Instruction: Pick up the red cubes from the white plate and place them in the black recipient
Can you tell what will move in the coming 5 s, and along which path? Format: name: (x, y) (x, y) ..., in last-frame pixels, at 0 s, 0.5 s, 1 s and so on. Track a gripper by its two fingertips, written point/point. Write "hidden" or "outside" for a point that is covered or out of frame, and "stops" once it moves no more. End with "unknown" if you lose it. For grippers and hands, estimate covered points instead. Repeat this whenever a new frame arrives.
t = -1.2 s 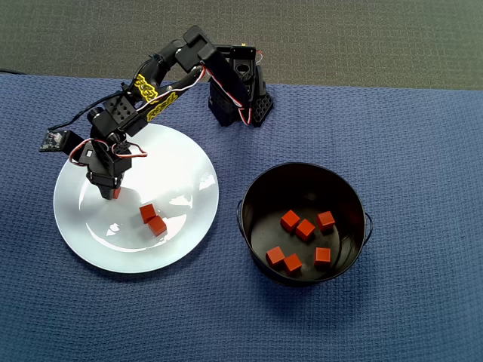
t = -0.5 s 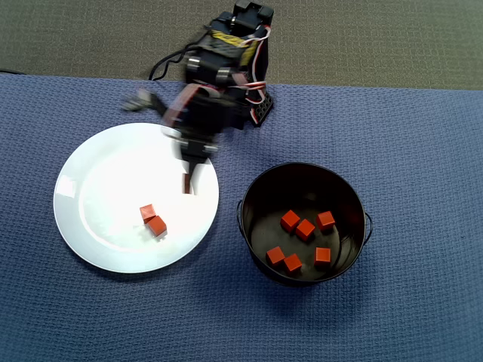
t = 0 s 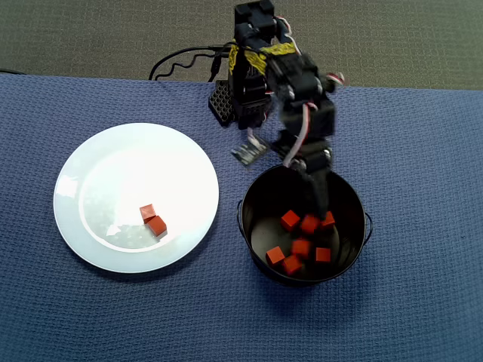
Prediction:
red cube: (309, 224) (310, 217) (310, 212) stops
red cube: (148, 213) (148, 213) (148, 213) (148, 213) (148, 213) hidden hidden hidden (145, 181) (196, 196) (260, 215)
red cube: (301, 247) (300, 254) (299, 259) stops
red cube: (322, 256) (322, 256) (322, 256) (322, 256) (322, 256) (322, 256) (322, 256) (322, 256) (322, 256) (319, 260) (315, 265)
gripper: (299, 202)/(314, 216) (157, 195)/(160, 214) (123, 190)/(123, 209) (130, 201)/(135, 219) (133, 210)/(138, 226) (137, 213)/(142, 229) (144, 211)/(149, 225) (147, 209)/(148, 212) (138, 188)/(138, 190) (256, 206)/(257, 208) (257, 212)/(274, 231)

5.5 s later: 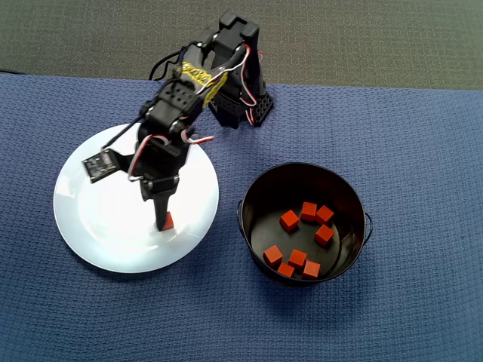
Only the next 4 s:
red cube: (324, 235) (324, 235) (324, 235) (324, 235) (324, 235) (322, 238) (316, 251) stops
red cube: (165, 221) (166, 221) (166, 221) (166, 222) (183, 203) (224, 197) (332, 229) (331, 230) (329, 231)
gripper: (148, 205)/(158, 224) (138, 213)/(144, 232) (154, 216)/(159, 233) (165, 217)/(169, 228) (162, 213)/(163, 215) (221, 195)/(222, 196) (274, 184)/(283, 195) (235, 165)/(236, 169) (227, 169)/(228, 174)

